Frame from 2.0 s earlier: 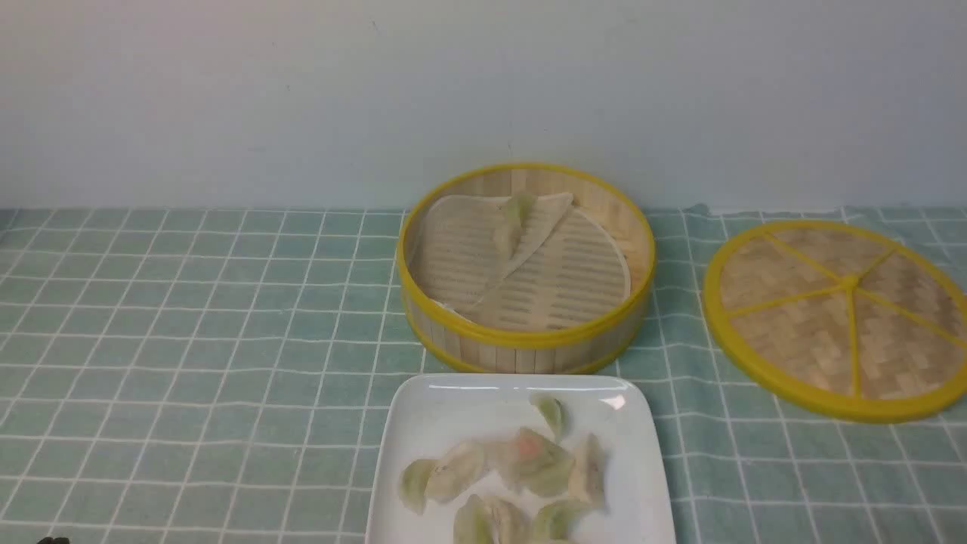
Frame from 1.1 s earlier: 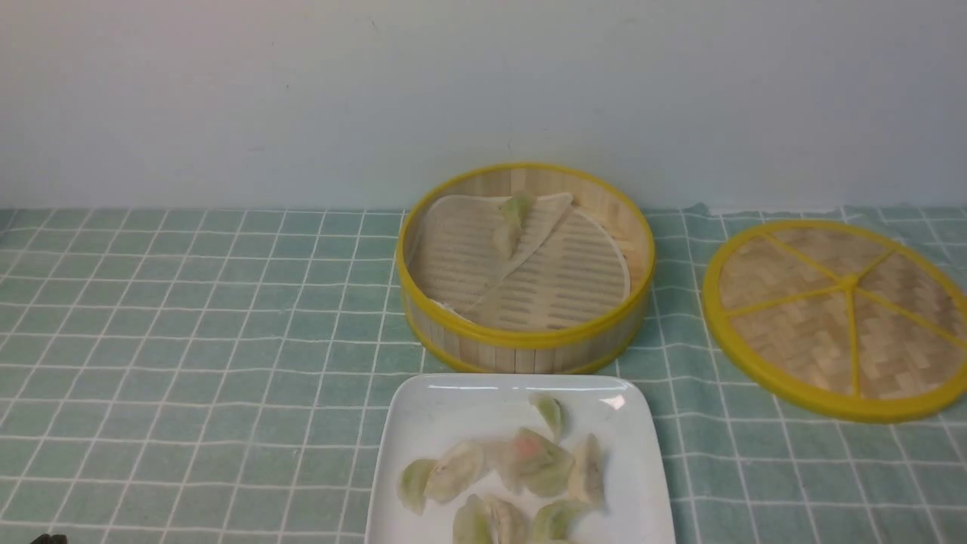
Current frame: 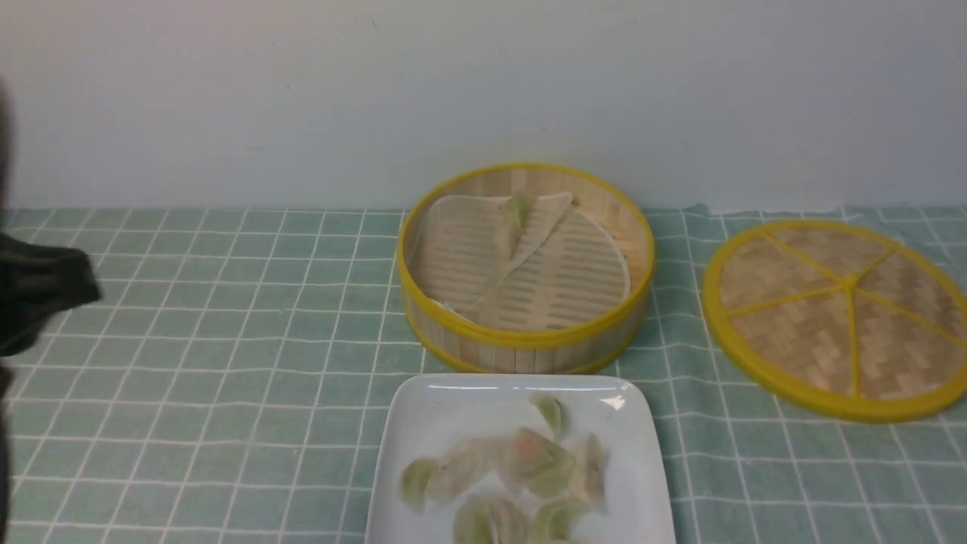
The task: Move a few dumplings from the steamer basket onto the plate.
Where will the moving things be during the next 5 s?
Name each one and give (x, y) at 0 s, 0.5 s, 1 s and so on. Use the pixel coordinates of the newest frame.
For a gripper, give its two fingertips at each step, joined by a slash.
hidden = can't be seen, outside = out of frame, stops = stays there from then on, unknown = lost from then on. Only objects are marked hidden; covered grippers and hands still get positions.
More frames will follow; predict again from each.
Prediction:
pale pink dumpling: (506, 236) (506, 236) (506, 236) hidden hidden hidden (473, 426) (481, 406) (491, 413) stops
robot's left gripper: (80, 269)/(80, 269) (377, 241)/(377, 241) (472, 211)/(472, 211) (495, 215)/(527, 234) (503, 236)/(519, 245) (464, 213)/(483, 223) (472, 416)/(490, 430) (495, 361)/(539, 391) (516, 155)/(517, 156) (507, 202)/(520, 208) (491, 188)/(519, 203)

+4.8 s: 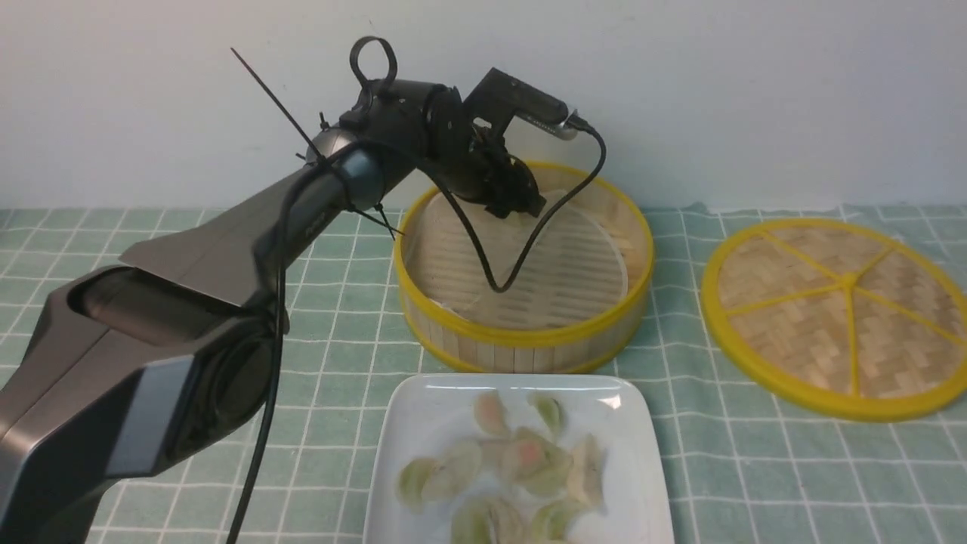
green dumpling: hidden (512, 209) hidden hidden hidden (532, 204) (532, 204) hidden (533, 201) hidden (537, 197)
robot's left gripper: (494, 184)/(521, 200) (476, 187)/(505, 186) (514, 194)/(538, 205) (508, 206)/(530, 225) (527, 221)/(528, 222) (535, 159)/(535, 159) (521, 178)/(544, 191) (524, 192)/(552, 196) (491, 181)/(517, 176) (527, 196)/(551, 212) (522, 208)/(540, 223)

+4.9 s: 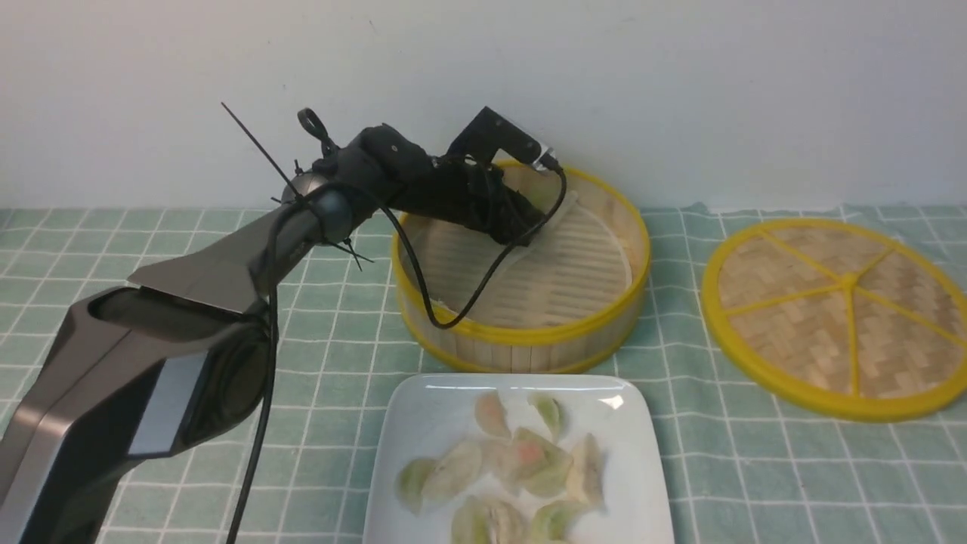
green dumpling: (536, 196) (537, 201) (511, 213) hidden hidden hidden hidden hidden hidden (457, 426) (458, 425)
robot's left gripper: (519, 207)/(540, 224) (519, 202)/(519, 202) (511, 169)/(511, 169) (511, 198)/(530, 223) (501, 213)/(520, 233) (500, 153)/(515, 165) (482, 141)/(498, 152) (449, 361)/(470, 371) (445, 384)/(480, 408) (468, 325)/(472, 327) (353, 223)/(353, 223)

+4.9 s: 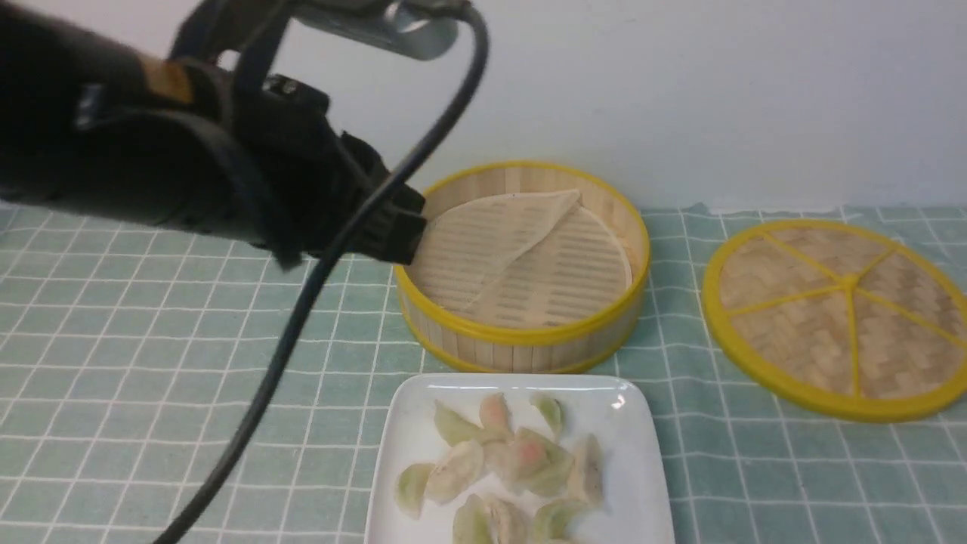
robot's left gripper: (412, 211)/(412, 211) (218, 324)/(218, 324) (164, 342)/(164, 342) (102, 380)/(102, 380) (71, 541)/(71, 541) outside stops

